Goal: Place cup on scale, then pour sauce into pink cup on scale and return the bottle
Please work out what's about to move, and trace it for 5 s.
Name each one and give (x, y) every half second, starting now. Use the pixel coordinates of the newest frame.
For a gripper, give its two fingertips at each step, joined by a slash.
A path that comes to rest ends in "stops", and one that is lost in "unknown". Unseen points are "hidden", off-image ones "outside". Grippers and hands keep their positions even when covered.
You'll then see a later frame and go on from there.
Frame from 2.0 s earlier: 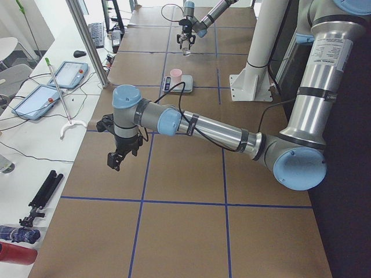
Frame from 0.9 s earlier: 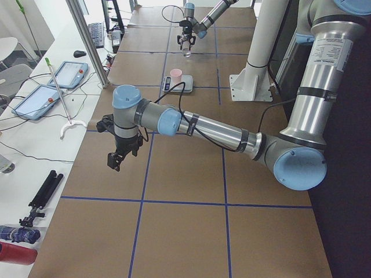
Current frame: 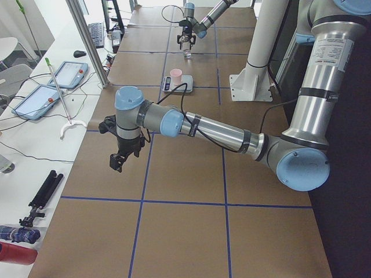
robot's left gripper: (120, 171)/(136, 157) (120, 170)/(136, 157) (120, 170)/(136, 157) (120, 170)/(136, 157) (120, 170)/(136, 157) (120, 170)/(136, 157) (120, 170)/(136, 157) (120, 170)/(136, 157) (118, 173)/(134, 160) (120, 179)/(136, 166) (122, 179)/(138, 165)
robot's right gripper: (190, 51)/(181, 50) (191, 49)/(180, 49) (193, 47)/(182, 47) (194, 45)/(184, 45) (190, 40)/(181, 39) (180, 33)/(173, 31) (171, 26)/(168, 24) (170, 21)/(169, 18) (170, 15)/(171, 11) (174, 9)/(174, 5) (183, 1)/outside

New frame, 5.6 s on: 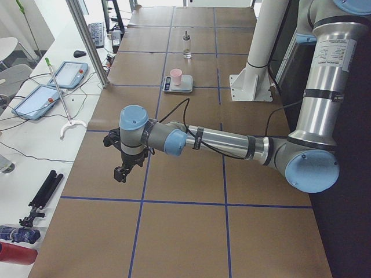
robot's left gripper: (124, 181)/(140, 167) (134, 188)/(147, 172) (139, 197)/(151, 179) (146, 201)/(157, 182) (151, 205)/(161, 185) (153, 208)/(163, 188) stops

